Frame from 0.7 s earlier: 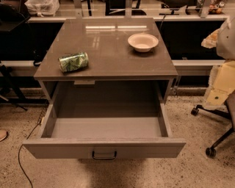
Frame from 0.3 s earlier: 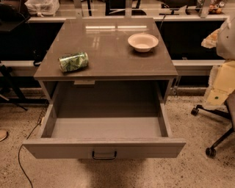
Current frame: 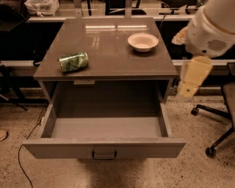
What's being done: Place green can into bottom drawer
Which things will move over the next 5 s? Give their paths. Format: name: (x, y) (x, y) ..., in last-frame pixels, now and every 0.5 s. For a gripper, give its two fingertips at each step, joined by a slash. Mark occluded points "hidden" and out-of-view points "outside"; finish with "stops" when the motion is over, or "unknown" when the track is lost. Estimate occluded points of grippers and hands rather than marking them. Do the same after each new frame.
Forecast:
green can: (73, 62) (73, 62) (73, 62) (73, 62) (73, 62) (73, 62) (73, 62) (73, 63) (73, 65) (75, 63) (83, 63)
robot gripper: (183, 98)/(173, 41) (135, 96)/(125, 44) (117, 95)/(106, 45) (111, 89)/(99, 45) (100, 83)/(89, 44) (91, 81)/(79, 43) (85, 81)/(73, 46) (82, 80)/(72, 50) (80, 76)/(75, 55) (81, 71)/(78, 57) (89, 72)/(86, 57)

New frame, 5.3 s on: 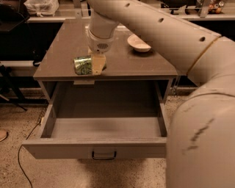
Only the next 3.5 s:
green can: (90, 65) (106, 77) (121, 86) (125, 95) (120, 100) (115, 102) (113, 103) (119, 114)
robot gripper: (97, 74)/(94, 59) (111, 87)/(110, 71) (124, 97)/(124, 81) (127, 105)/(129, 90) (120, 110)/(123, 95) (113, 112)/(118, 98) (111, 113)/(116, 99) (111, 116)/(119, 96)

